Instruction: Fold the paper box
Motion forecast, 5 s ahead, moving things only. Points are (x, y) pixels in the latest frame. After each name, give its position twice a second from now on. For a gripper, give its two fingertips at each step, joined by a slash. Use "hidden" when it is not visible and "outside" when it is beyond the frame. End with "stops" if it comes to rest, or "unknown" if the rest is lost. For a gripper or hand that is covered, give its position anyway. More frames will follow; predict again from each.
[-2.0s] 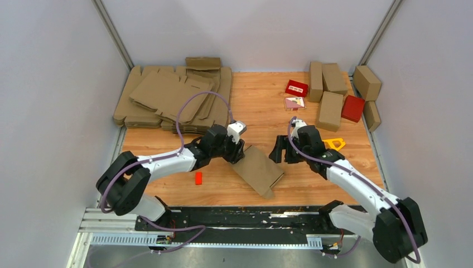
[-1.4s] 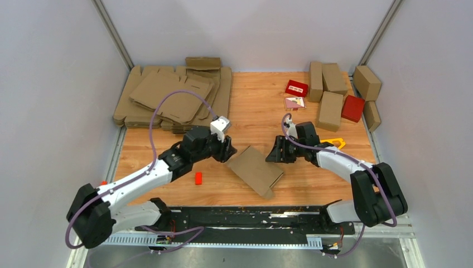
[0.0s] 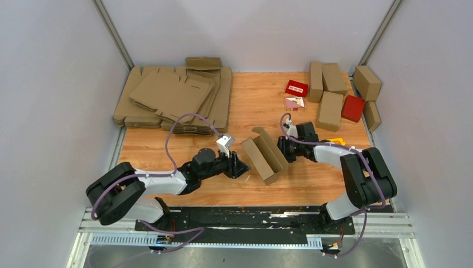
brown cardboard box: (264, 156) (262, 158) (260, 159) (257, 161) (257, 164) (256, 166) (257, 165) (257, 163) (258, 162) (259, 161) (254, 168)
robot's left gripper: (246, 165)/(251, 168) (256, 158)/(261, 161) (253, 160)/(259, 162) (252, 160)/(258, 163) (250, 165)/(256, 167) (248, 167)/(255, 168) (249, 168)/(255, 166) (247, 167)/(254, 165) (244, 166)/(253, 165) (236, 155)/(247, 155) (234, 150)/(244, 152)
robot's right gripper: (269, 160)/(271, 160) (265, 164)/(268, 163) (267, 161)/(274, 160) (262, 159)/(275, 159) (268, 154)/(285, 152) (253, 177)/(272, 170) (251, 181)/(273, 175) (249, 181)/(269, 176) (254, 179)/(265, 174) (262, 179)/(272, 173) (258, 186)/(268, 178)

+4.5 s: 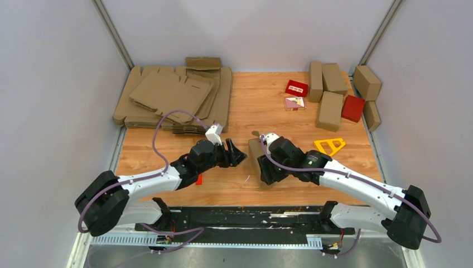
brown cardboard box: (259, 161) (254, 168) (254, 169) (254, 170) (256, 172) (258, 176) (259, 177) (258, 177) stops
robot's left gripper: (236, 155)/(246, 155) (234, 150)/(244, 152) (236, 150)/(245, 152) (236, 151)/(245, 153) (229, 148)/(239, 151) (227, 140)/(236, 146) (239, 145)/(243, 151) (243, 150)/(243, 150) (243, 150)/(243, 150) (241, 153)/(241, 153) (239, 153)/(239, 153)
robot's right gripper: (262, 178)/(272, 173) (258, 186)/(268, 178) (253, 183)/(271, 169) (250, 177)/(266, 165) (257, 176)/(267, 169) (258, 182)/(268, 173) (258, 182)/(268, 174) (258, 183)/(267, 174) (257, 181)/(267, 172) (255, 182)/(271, 167) (259, 180)/(277, 166)

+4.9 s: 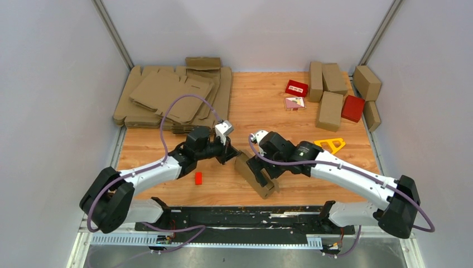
brown cardboard box: (256, 175) (246, 170) (242, 167) stops
robot's left gripper: (239, 153)/(239, 153) (227, 156)/(227, 156) (221, 156)/(221, 156) stops
robot's right gripper: (258, 180)/(276, 166) (263, 181)/(281, 170) (265, 174)/(279, 170) (260, 167)/(273, 164) (261, 164)/(276, 162) (263, 161)/(276, 161) (261, 164)/(274, 162) stops

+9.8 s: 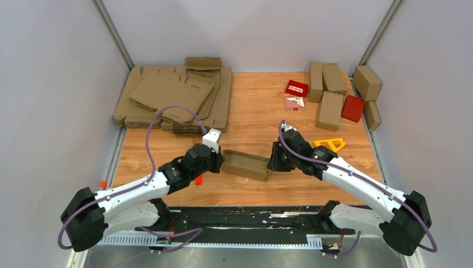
robot's left gripper: (223, 158)/(224, 158) (224, 158)/(224, 158) (224, 158)/(224, 158) (224, 158)/(224, 159) (224, 158)/(224, 159) (224, 159)/(224, 159) (220, 156)/(226, 158) (220, 155)/(224, 157) (230, 148)/(231, 148) (236, 144)/(236, 144) (235, 145)/(235, 145)
robot's right gripper: (269, 166)/(272, 166) (268, 166)/(269, 166) (267, 166)/(268, 166) (268, 167)/(269, 167) (268, 167)/(269, 167) (262, 171)/(277, 171) (259, 157)/(278, 151) (256, 152)/(260, 150) (256, 162)/(258, 162) stops

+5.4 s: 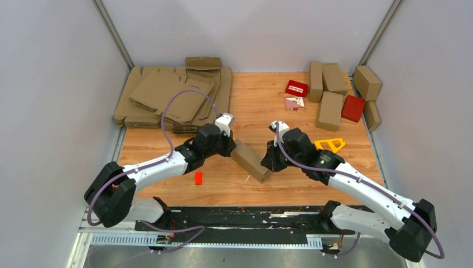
brown cardboard box: (251, 160) (250, 159) (249, 158) (250, 158) (252, 157) (275, 132) (317, 96) (343, 79) (336, 73) (332, 69) (332, 69)
robot's left gripper: (236, 145)/(236, 145) (234, 135)/(234, 135) (233, 139)/(233, 139) (225, 135)/(225, 135) (201, 144)/(212, 147) (196, 146)/(209, 150) (197, 150)/(209, 153) (201, 151)/(211, 155) (201, 150)/(212, 155) (201, 150)/(212, 154) (205, 154)/(214, 158)
robot's right gripper: (261, 163)/(262, 163) (261, 172)/(262, 172) (262, 173)/(263, 173) (250, 163)/(268, 155) (251, 164)/(266, 155) (269, 150)/(280, 144) (321, 108)/(330, 106) (337, 82)/(346, 80) (325, 69)/(340, 64) (310, 60)/(332, 57) (315, 57)/(316, 57)

